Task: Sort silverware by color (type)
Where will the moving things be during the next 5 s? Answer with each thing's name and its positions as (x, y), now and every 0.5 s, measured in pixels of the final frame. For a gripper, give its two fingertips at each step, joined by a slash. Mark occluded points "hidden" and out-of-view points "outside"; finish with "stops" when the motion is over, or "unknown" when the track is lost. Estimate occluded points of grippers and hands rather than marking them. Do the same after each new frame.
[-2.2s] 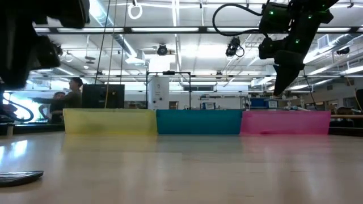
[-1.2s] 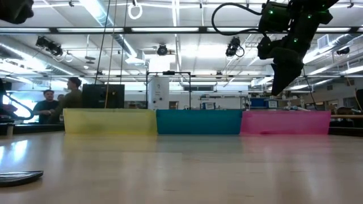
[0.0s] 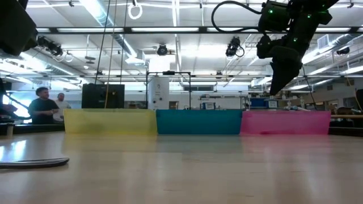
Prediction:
dark metal utensil: (17, 164) (82, 120) (142, 89) (181, 77) (192, 82) (193, 105) hidden hidden hidden hidden hidden
robot's left gripper: outside (31, 107)/(30, 106) (143, 96)/(143, 96) (181, 78)/(181, 78) (191, 82)/(191, 82) (189, 110)/(189, 110) (187, 116)/(188, 116) (188, 114)/(189, 114) (179, 74)/(179, 73) (141, 33)/(141, 31) (117, 68)/(116, 67)
robot's right gripper: (272, 94)/(273, 94) (271, 93)/(272, 94) (273, 98)/(274, 98) (260, 92)/(260, 93) (259, 92)/(261, 93) (259, 92)/(261, 93) (259, 92)/(261, 93) (259, 92)/(261, 93) (252, 69)/(253, 71) (278, 22)/(279, 26) (279, 48)/(278, 51)

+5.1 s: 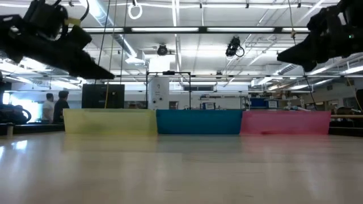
robot's left gripper: (114, 76)/(114, 75) (110, 87)/(109, 87) (109, 90)/(108, 90) (109, 90)/(108, 90) (108, 66)/(107, 66) (98, 37)/(95, 35) (92, 21)/(89, 19) stops
robot's right gripper: (278, 55)/(277, 58) (276, 70)/(275, 72) (275, 77)/(274, 79) (276, 76)/(274, 78) (278, 52)/(276, 55) (280, 49)/(278, 52) stops

